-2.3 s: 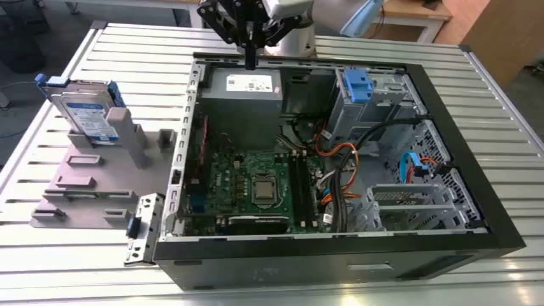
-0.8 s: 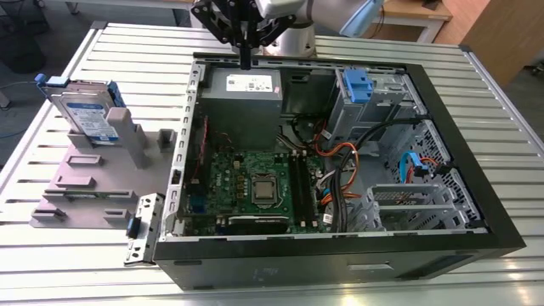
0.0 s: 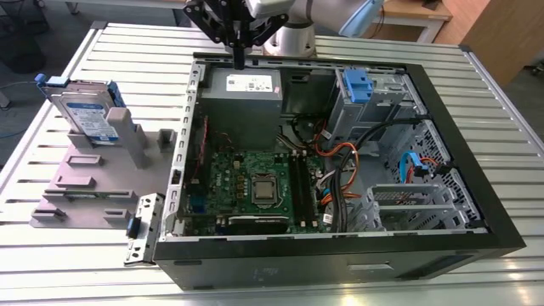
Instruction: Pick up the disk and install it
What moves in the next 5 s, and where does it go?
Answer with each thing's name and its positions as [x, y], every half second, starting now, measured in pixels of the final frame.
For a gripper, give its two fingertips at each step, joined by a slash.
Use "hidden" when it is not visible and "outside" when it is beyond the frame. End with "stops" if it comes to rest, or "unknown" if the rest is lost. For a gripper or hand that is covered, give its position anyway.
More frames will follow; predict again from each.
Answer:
robot gripper: [236, 69]/[241, 69] [234, 69]/[239, 69] [232, 68]/[237, 68] [230, 68]/[235, 68] [228, 68]/[233, 68] [227, 68]/[232, 68] [226, 68]/[231, 68] stops

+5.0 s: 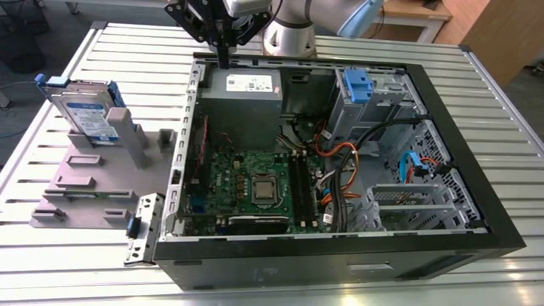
robot gripper: [222, 68]/[227, 68] [220, 68]/[225, 68] [217, 68]/[222, 68] [214, 68]/[219, 68] [209, 67]/[214, 67] [204, 67]/[209, 67] [201, 67]/[206, 67] [197, 67]/[202, 67] [195, 67]/[200, 67] stops

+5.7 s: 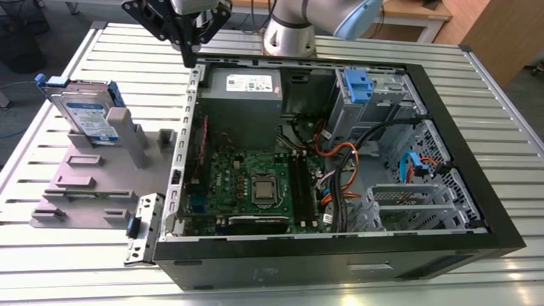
robot gripper: [188, 67]/[193, 67] [185, 67]/[191, 67] [183, 67]/[188, 67] [181, 66]/[186, 66] [177, 66]/[183, 66] [174, 66]/[179, 66] [171, 66]/[176, 66] [168, 66]/[173, 66] [164, 66]/[169, 66] [158, 66]/[163, 66] [151, 66]/[157, 66]

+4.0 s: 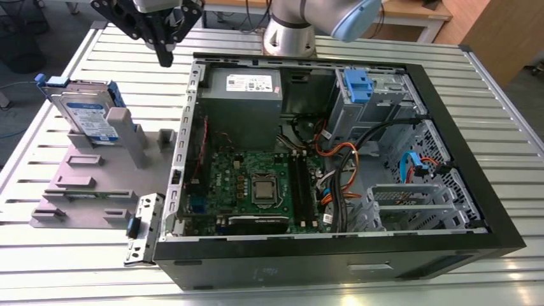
robot gripper: [164, 66]/[169, 66] [158, 66]/[163, 66] [151, 66]/[157, 66] [144, 66]/[150, 66] [138, 66]/[143, 66] [131, 66]/[136, 66] [123, 66]/[129, 66] [116, 66]/[121, 66] [109, 67]/[114, 67] [102, 67]/[107, 67] [99, 67]/[104, 67]

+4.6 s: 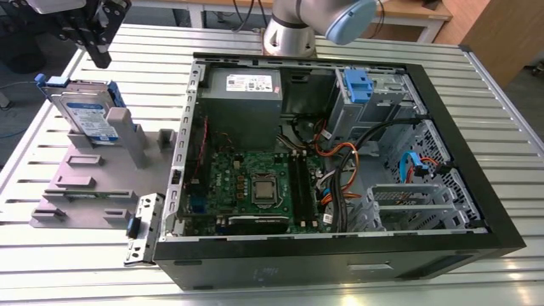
robot gripper: [100, 67]/[105, 67] [99, 67]/[104, 67] [97, 68]/[102, 68] [95, 68]/[100, 68] [93, 69]/[98, 69] [91, 70]/[96, 70] [88, 71]/[94, 71] [83, 74]/[88, 74] [78, 78]/[83, 78] [72, 81]/[77, 81] [71, 82]/[76, 82]

